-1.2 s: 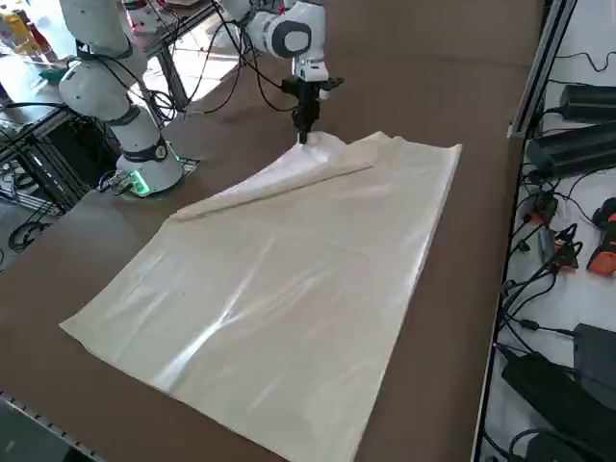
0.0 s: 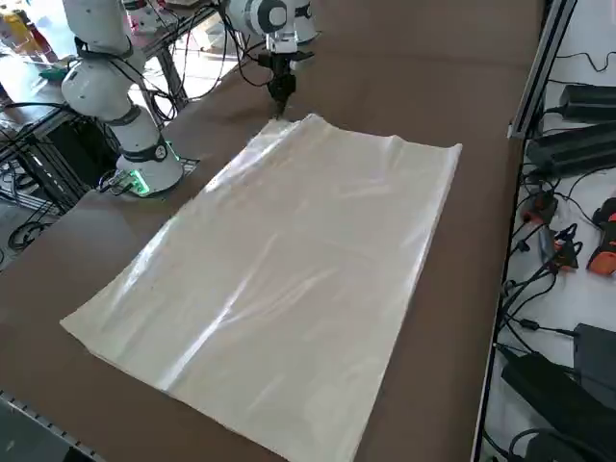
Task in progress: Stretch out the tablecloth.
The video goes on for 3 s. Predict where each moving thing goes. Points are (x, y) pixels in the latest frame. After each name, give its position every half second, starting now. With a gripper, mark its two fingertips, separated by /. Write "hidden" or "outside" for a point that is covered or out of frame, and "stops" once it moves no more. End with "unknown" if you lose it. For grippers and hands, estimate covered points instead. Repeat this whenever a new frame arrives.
gripper: (282, 113)/(284, 112) (277, 108)/(278, 107) (285, 99)/(292, 95) (317, 77)/(332, 67) (353, 64)/(365, 52) (365, 88)/(372, 71) (348, 86)/(358, 65)

